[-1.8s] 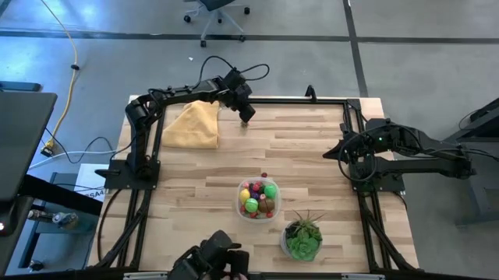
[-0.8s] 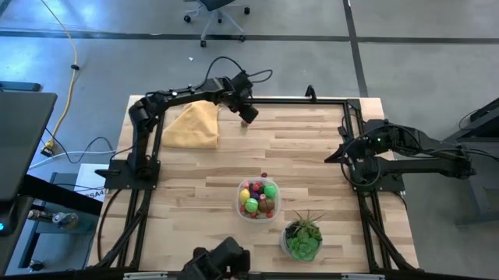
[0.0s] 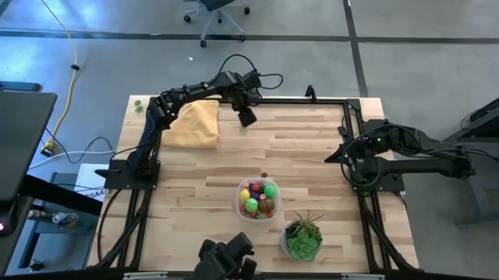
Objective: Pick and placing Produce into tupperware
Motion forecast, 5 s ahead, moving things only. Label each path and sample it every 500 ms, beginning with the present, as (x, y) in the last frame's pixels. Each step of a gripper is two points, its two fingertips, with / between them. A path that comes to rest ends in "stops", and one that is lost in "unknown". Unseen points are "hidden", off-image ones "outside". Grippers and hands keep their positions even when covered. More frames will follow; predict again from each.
robot's left gripper: (243, 112)/(246, 117) (246, 113)/(246, 119) (247, 111)/(244, 117) (250, 115)/(244, 118) (248, 115)/(242, 118) (247, 120)/(241, 122) (249, 121)/(242, 123) stops

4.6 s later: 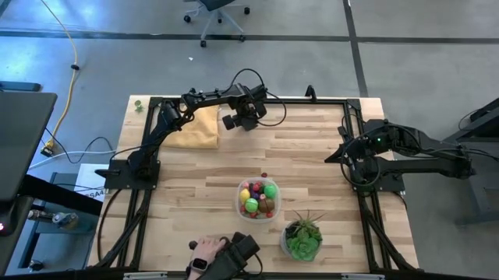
robot's left gripper: (249, 124)/(243, 126) (251, 123)/(245, 126) (251, 124)/(247, 129) (249, 124)/(249, 129) (255, 117)/(255, 123) (262, 115)/(261, 121) (261, 144)/(257, 150) (261, 187)/(254, 192) (267, 188)/(263, 194) (263, 189)/(259, 195) (264, 185)/(258, 194)

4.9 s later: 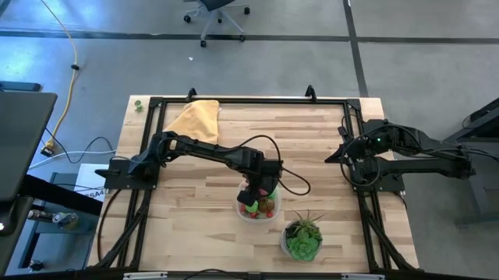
robot's left gripper: (264, 186)/(259, 194) (261, 190)/(256, 199) (267, 162)/(264, 170) (269, 155)/(266, 162) (267, 166)/(260, 170) (270, 170)/(262, 172) (270, 172)/(262, 173) (268, 175)/(260, 176) (269, 175)/(261, 176) (267, 176)/(259, 177) (264, 176)/(259, 177)

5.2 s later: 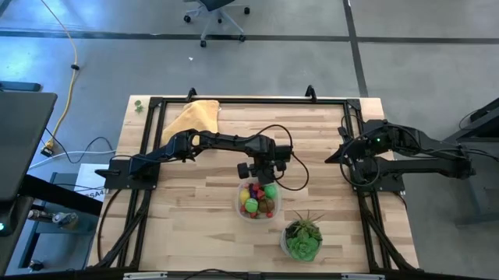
robot's left gripper: (264, 176)/(260, 177) (264, 176)/(260, 177) (263, 170)/(260, 171) (262, 163)/(260, 165) (262, 165)/(260, 168) (263, 164)/(260, 167) (260, 181)/(257, 184) (256, 183)/(253, 186) (251, 185)/(248, 188) (251, 188)/(246, 193) (240, 185)/(235, 191)

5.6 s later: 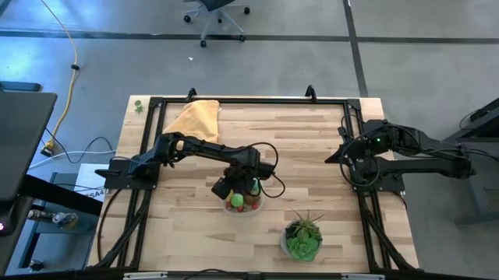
robot's left gripper: (227, 180)/(223, 185) (232, 178)/(228, 184) (245, 153)/(243, 158) (235, 136)/(235, 136) (207, 139)/(207, 139) (174, 128)/(174, 128) (154, 123)/(154, 123) (147, 122)/(147, 122) (176, 135)/(176, 136) (188, 146)/(188, 146) (193, 151)/(193, 152)

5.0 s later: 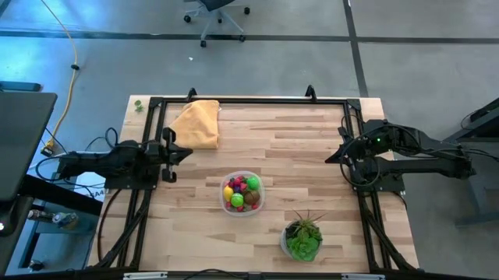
robot's right gripper: (325, 162)/(325, 162) (324, 158)/(324, 158) (322, 151)/(322, 150) (314, 129)/(314, 129) (373, 111)/(373, 111) (378, 117)/(378, 117) (336, 134)/(336, 134) (322, 144)/(322, 144) (312, 153)/(312, 153) stops

